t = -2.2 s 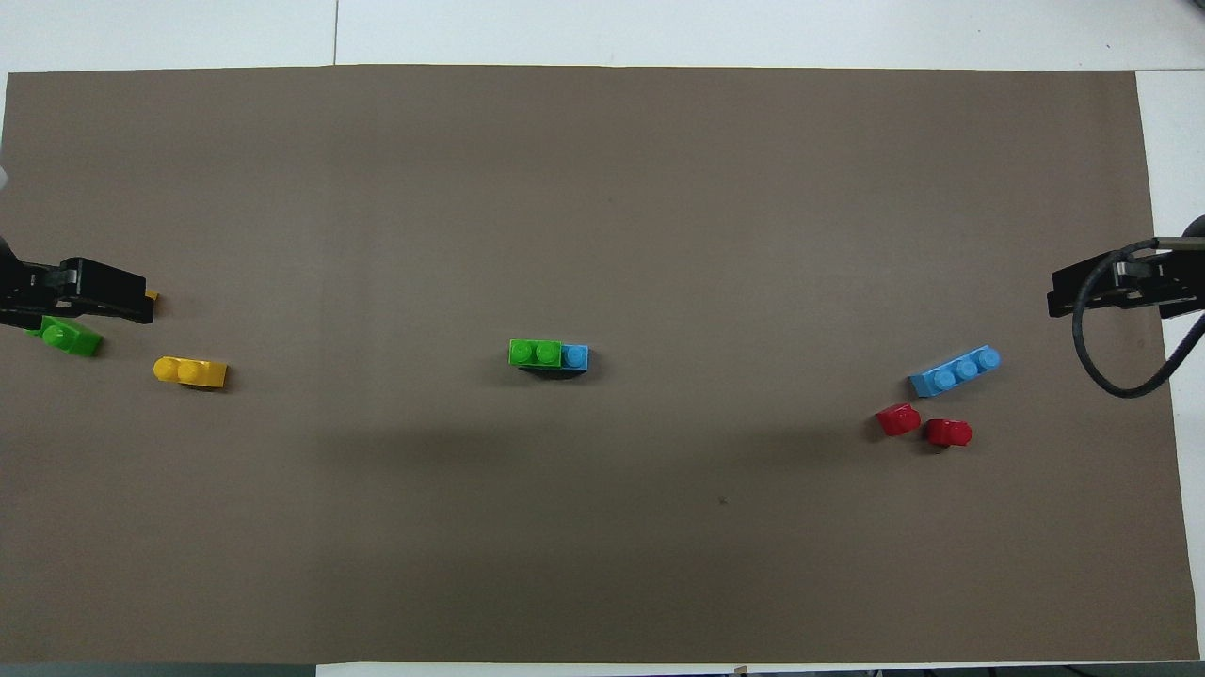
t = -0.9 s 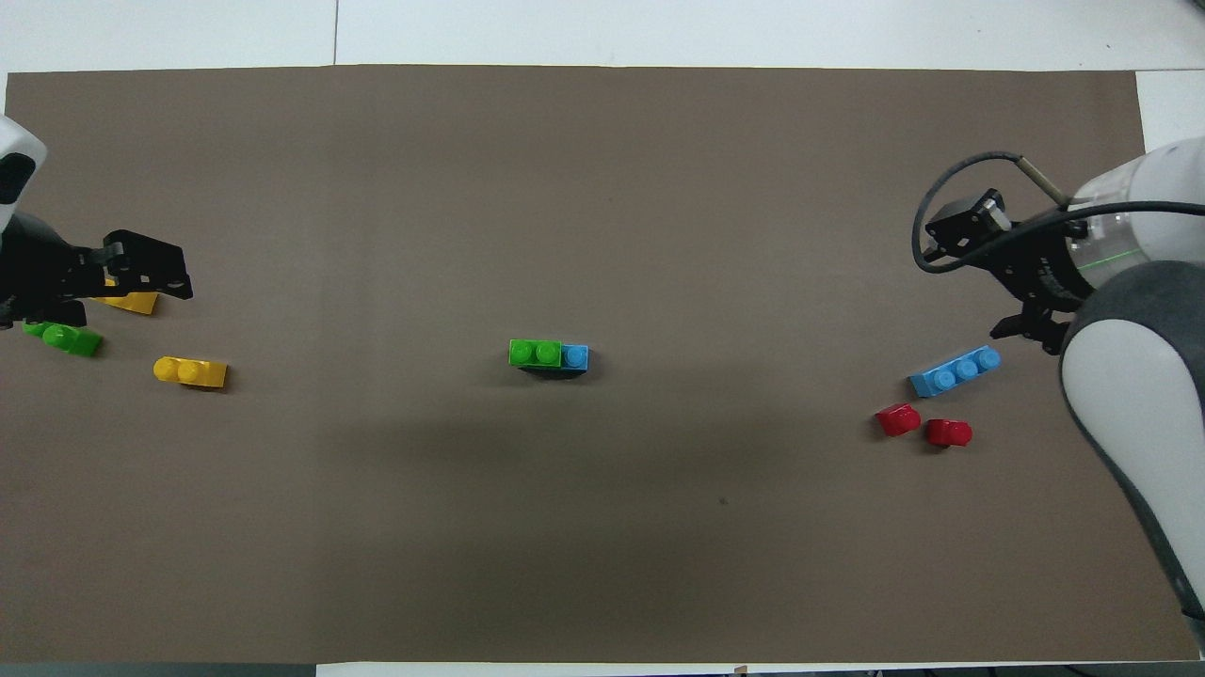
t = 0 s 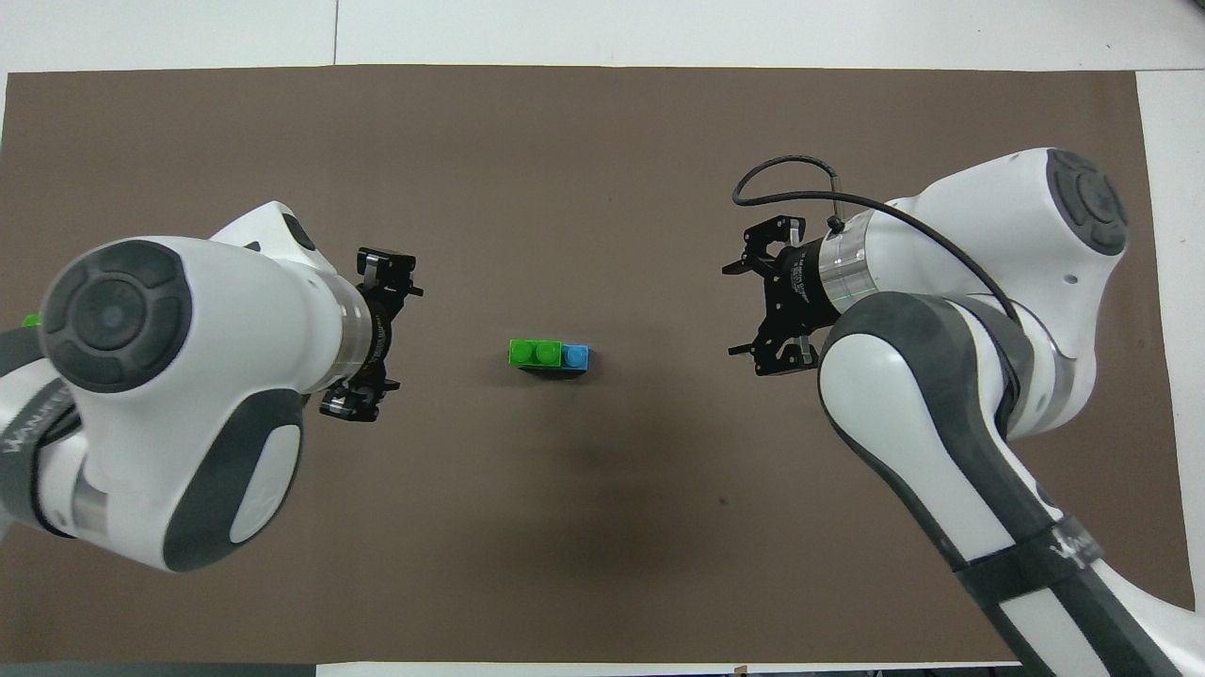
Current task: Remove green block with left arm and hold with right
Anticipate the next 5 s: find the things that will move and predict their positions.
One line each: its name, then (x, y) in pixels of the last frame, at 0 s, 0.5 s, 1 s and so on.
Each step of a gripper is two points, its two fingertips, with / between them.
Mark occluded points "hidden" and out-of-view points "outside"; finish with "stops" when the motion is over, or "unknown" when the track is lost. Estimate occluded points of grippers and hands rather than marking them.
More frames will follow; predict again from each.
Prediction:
green block: (535, 354) (535, 354) (535, 354) (535, 354) (535, 354) (537, 357) (537, 356) (536, 353) (500, 332) (435, 317) (260, 293)
long blue block: (550, 357) (550, 357) (550, 357) (550, 357) (550, 357) (550, 359) (550, 359) (552, 357) (550, 352) (577, 322) (851, 282)
robot's left gripper: (410, 292)/(388, 376) (477, 300)/(481, 378) (499, 311)/(509, 384) (510, 318)/(521, 388) (517, 321)/(528, 389) (516, 320)/(527, 388) (517, 332)/(523, 380) (522, 340)/(525, 366) (483, 318)/(486, 347) (356, 286)/(352, 315) (244, 271)/(232, 297)
robot's right gripper: (735, 347)/(729, 274) (672, 362)/(670, 294) (625, 380)/(624, 312) (602, 385)/(603, 318) (584, 392)/(585, 331) (582, 372)/(582, 348) (582, 372)/(583, 347) (583, 370)/(583, 346) (581, 365)/(582, 340) (674, 302)/(673, 276) (898, 295)/(893, 268)

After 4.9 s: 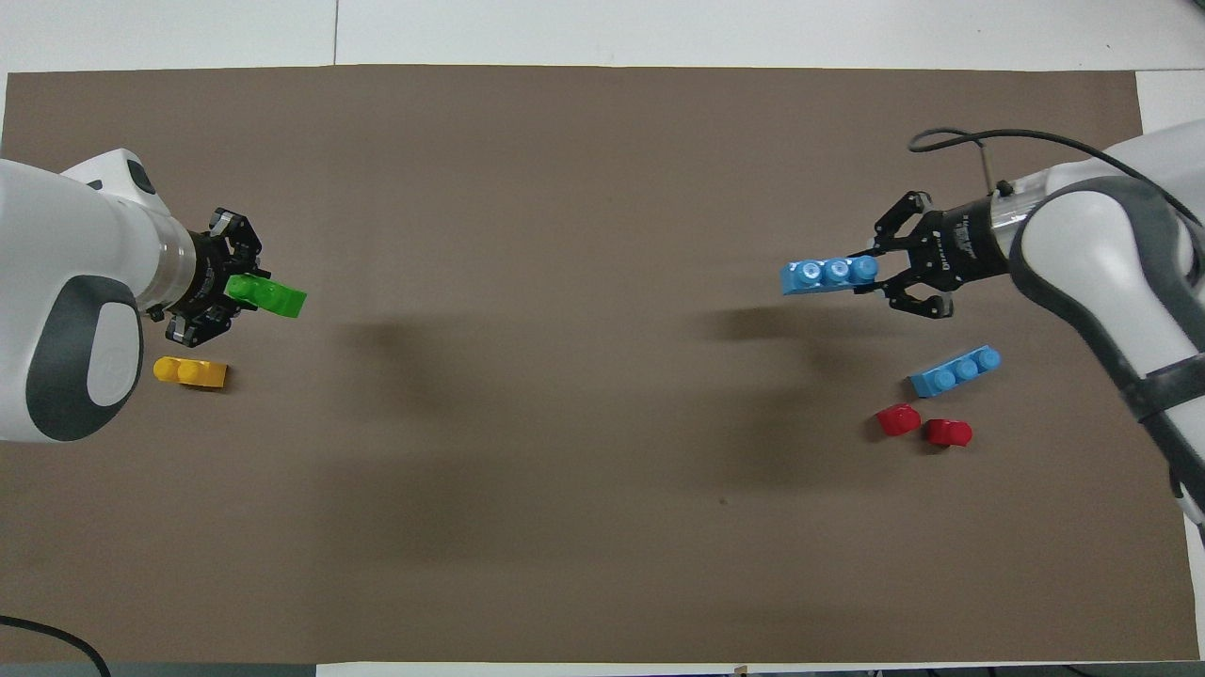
long blue block: (830, 275) (904, 301) (887, 301) (879, 307) stops
robot's left gripper: (259, 272)/(248, 300) (243, 263)/(230, 287) (249, 265)/(236, 287) (253, 269)/(240, 290) (250, 265)/(236, 290) (252, 241)/(218, 299) (211, 217)/(163, 277) (170, 227)/(89, 267) (125, 292)/(23, 313) (141, 313)/(36, 325) (135, 313)/(28, 321)
robot's right gripper: (855, 288)/(851, 261) (927, 314)/(922, 288) (911, 311)/(907, 287) (904, 316)/(900, 293) (900, 324)/(893, 288) (956, 318)/(932, 249) (1084, 329)/(1012, 277) (1181, 336)/(1072, 319) (1179, 326)/(1070, 316) stops

